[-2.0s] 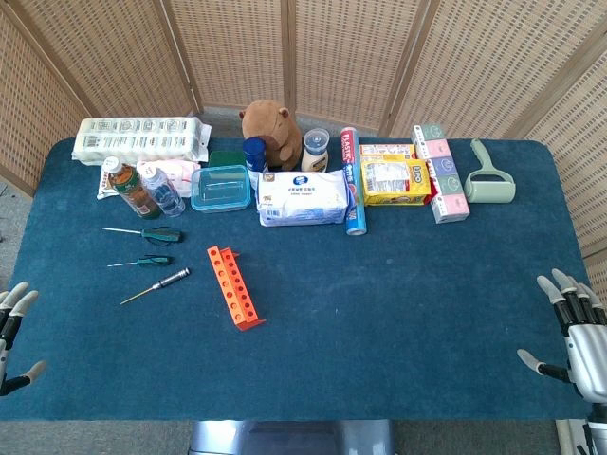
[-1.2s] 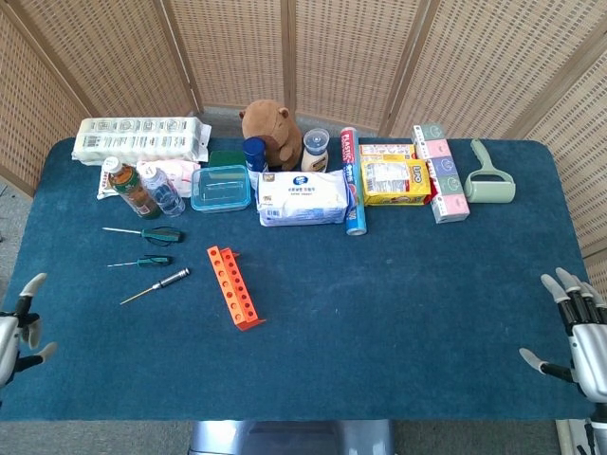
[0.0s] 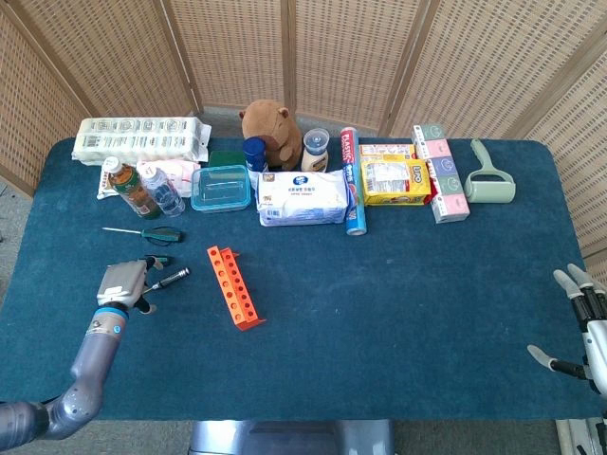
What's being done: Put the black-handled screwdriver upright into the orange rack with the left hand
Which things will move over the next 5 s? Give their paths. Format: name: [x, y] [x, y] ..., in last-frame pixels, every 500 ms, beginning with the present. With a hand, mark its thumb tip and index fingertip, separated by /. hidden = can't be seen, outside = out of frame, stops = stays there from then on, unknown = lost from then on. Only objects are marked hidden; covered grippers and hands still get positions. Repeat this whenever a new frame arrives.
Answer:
left hand: [155, 308]/[161, 267] [200, 289]/[180, 264] [199, 287]/[176, 263] [201, 289]/[177, 264] [204, 291]/[181, 267] [204, 296]/[184, 271] [192, 298]/[185, 274] [182, 295]/[183, 272] [182, 295]/[186, 274] [179, 295]/[185, 280] [178, 295]/[185, 282]

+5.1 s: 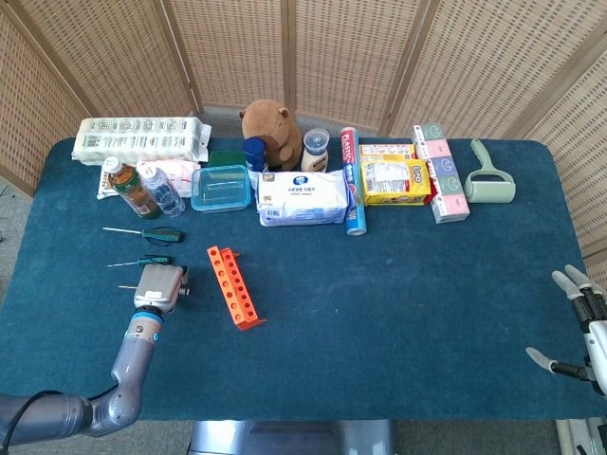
black-handled screwdriver: [157, 290] [157, 290] [158, 288] [159, 284] [156, 281] [150, 276] [146, 269] [157, 258] [178, 250] [194, 249] [198, 250]
left hand: [178, 295]/[185, 282] [179, 295]/[186, 283] [180, 295]/[186, 286] [179, 295]/[185, 286] [172, 290]/[178, 282] [161, 285]/[170, 277] [151, 275]/[163, 268] [159, 259]/[171, 250] [175, 249]/[187, 239] [185, 250]/[197, 240] [188, 250]/[199, 241]

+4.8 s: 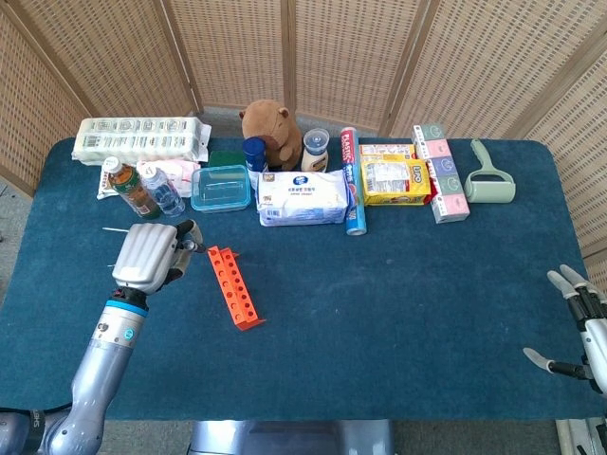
black-handled screwdriver: [198, 250] [198, 250] [198, 247] [204, 247] [206, 249] [208, 250] [211, 250] [212, 250] [212, 250] [212, 250] [217, 254]
left hand: [189, 250]/[199, 241] [188, 250]/[198, 241] [183, 246]/[194, 238] [189, 244]/[200, 235] [190, 244]/[200, 236] [192, 245]/[202, 236] [195, 245]/[208, 227] [200, 246]/[210, 207] [177, 260]/[186, 219] [185, 267]/[195, 227] [198, 276]/[211, 236]

